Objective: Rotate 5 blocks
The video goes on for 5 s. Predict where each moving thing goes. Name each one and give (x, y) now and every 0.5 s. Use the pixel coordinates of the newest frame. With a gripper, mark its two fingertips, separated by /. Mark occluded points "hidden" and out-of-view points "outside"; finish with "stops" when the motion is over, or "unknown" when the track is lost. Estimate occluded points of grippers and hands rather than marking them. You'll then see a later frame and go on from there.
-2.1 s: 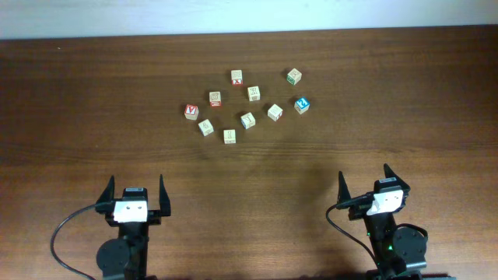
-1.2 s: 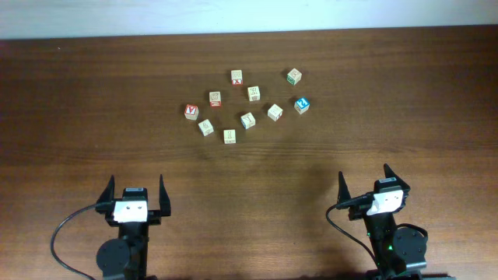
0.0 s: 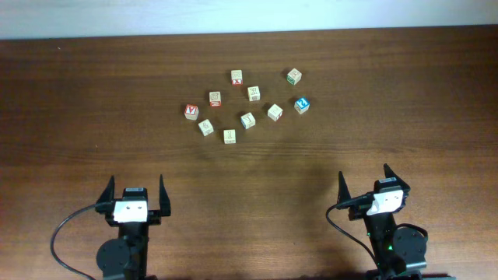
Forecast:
wooden block with red-marked side: (275, 112) (275, 112) (275, 112) (275, 112) (275, 112) (275, 112) hidden hidden hidden hidden (296, 163)
robot's left gripper: (115, 177)/(159, 177) (115, 177)/(159, 177) (115, 177)/(159, 177) (118, 176)/(162, 177) (116, 143)/(163, 149) (138, 77)/(180, 90) (168, 84)/(204, 94) (157, 94)/(194, 87) stops
robot's right gripper: (342, 172)/(383, 165) (342, 172)/(383, 165) (342, 172)/(383, 165) (333, 175)/(373, 162) (335, 161)/(377, 145) (324, 110)/(363, 92) (281, 95)/(308, 79) (266, 108)/(285, 94) (270, 113)/(280, 106) (280, 123)/(290, 121) (291, 160)/(302, 160)

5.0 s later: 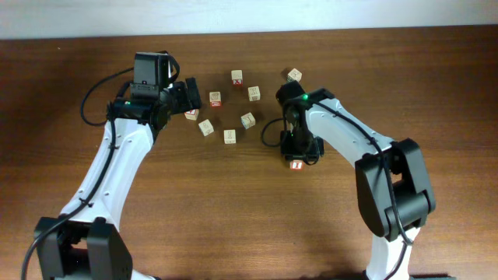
wooden block with blue-marked side: (248, 121) (248, 121) hidden hidden hidden hidden hidden (283, 163) stops
wooden block with green-marked side: (230, 137) (230, 137) (230, 137) (230, 137) (230, 137) (230, 137) (230, 137) (233, 138) (248, 144) (263, 150) (272, 156)
robot's right gripper: (291, 160)/(302, 160) (290, 162)/(308, 162) (241, 120)/(258, 111) (244, 118)/(255, 112) (251, 122)/(259, 120) (277, 155)/(286, 155) (277, 160)/(291, 161) (222, 120)/(245, 116) (221, 135)/(240, 130) (239, 144)/(248, 142) (267, 152)/(277, 153)

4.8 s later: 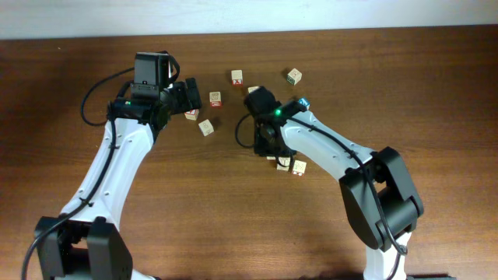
wooden block with red-marked side: (299, 167) (299, 168) (300, 168) (300, 168) (300, 168) (298, 169) (293, 171) (288, 173) stops
wooden block with blue-marked side: (283, 163) (285, 167) (286, 170) (286, 170) (286, 170) (284, 170) (280, 173) (275, 175) stops
wooden block with green-marked side: (272, 153) (272, 160) (272, 163) (272, 163) (272, 163) (271, 163) (268, 163) stops
wooden block with blue face: (302, 105) hidden hidden hidden hidden (315, 126) (310, 146) (305, 166) stops
robot's left gripper: (157, 98)/(194, 90) (157, 98)/(194, 90) (157, 98)/(194, 90) (157, 98)/(194, 90) (157, 98)/(194, 90) (157, 98)/(194, 90) (157, 98)/(194, 90) (157, 98)/(194, 90) (157, 98)/(194, 90) (206, 114)/(224, 108) (198, 127)/(212, 122)
robot's right gripper: (267, 149)/(277, 150) (265, 160)/(279, 161) (282, 93)/(303, 87) (296, 99)/(310, 91) (303, 108)/(312, 105) (314, 144)/(322, 144) (301, 168)/(313, 168) (296, 172)/(311, 172) (289, 125)/(309, 124) (318, 86)/(348, 88) (317, 88)/(347, 89)

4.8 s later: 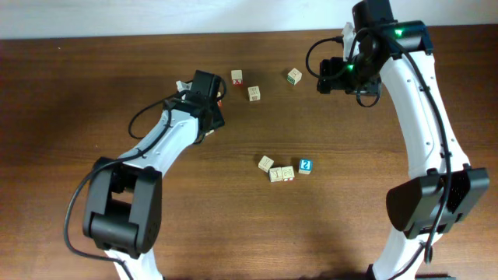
wooden block with red letter face: (205, 128) (218, 143) (230, 158) (238, 167) (238, 167) (238, 166) (238, 166) hidden (239, 166) stops
robot's left gripper: (194, 123)/(213, 116) (202, 125)/(209, 122) (228, 160)/(236, 160) (237, 153)/(249, 163) (209, 141)/(237, 142) (227, 168)/(251, 161) (234, 168)/(249, 160) (239, 165)/(246, 163) (226, 167)/(252, 169) (163, 115)/(200, 111) (149, 116)/(186, 109)
robot's right gripper: (318, 87)/(347, 89) (317, 88)/(346, 88) (317, 88)/(347, 88) (317, 89)/(347, 89) (317, 89)/(347, 89) (317, 89)/(347, 89) (317, 89)/(347, 89) (317, 89)/(347, 89) (317, 90)/(347, 91) (269, 133)/(291, 129) (262, 153)/(279, 154)

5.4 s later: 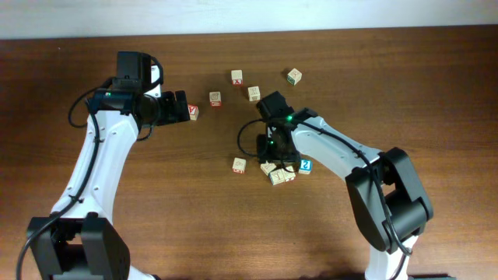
wooden block with green-marked side: (268, 166) (268, 166) (268, 166) (268, 166) (268, 166) (267, 167) (261, 171) (254, 172) (251, 170) hidden hidden
robot's right gripper: (260, 158)/(276, 158) (262, 154)/(275, 153) (267, 165)/(276, 165) (257, 166)/(266, 166) (263, 158)/(280, 158) (254, 163)/(272, 163) (251, 171)/(268, 172) (240, 174)/(257, 174) (234, 180)/(251, 177) (231, 187)/(248, 182) (229, 181)/(246, 176)

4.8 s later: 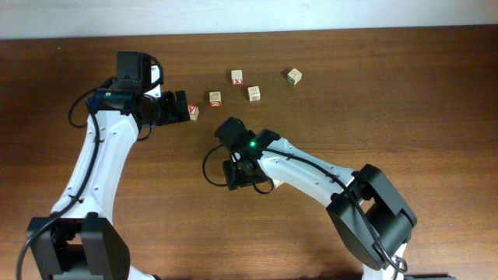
wooden block with blue-marked side: (277, 180) (277, 180) (277, 180) hidden hidden hidden hidden (264, 167) (263, 168) (260, 168) hidden
robot's right gripper: (230, 182)/(247, 178) (228, 181)/(245, 176) (264, 178)/(282, 178) (256, 178)/(274, 179) (252, 172)/(269, 173) (248, 176)/(265, 176) (243, 170)/(260, 170) (258, 160)/(275, 159) (252, 169)/(269, 168) (244, 162)/(262, 161) (252, 179)/(252, 179)

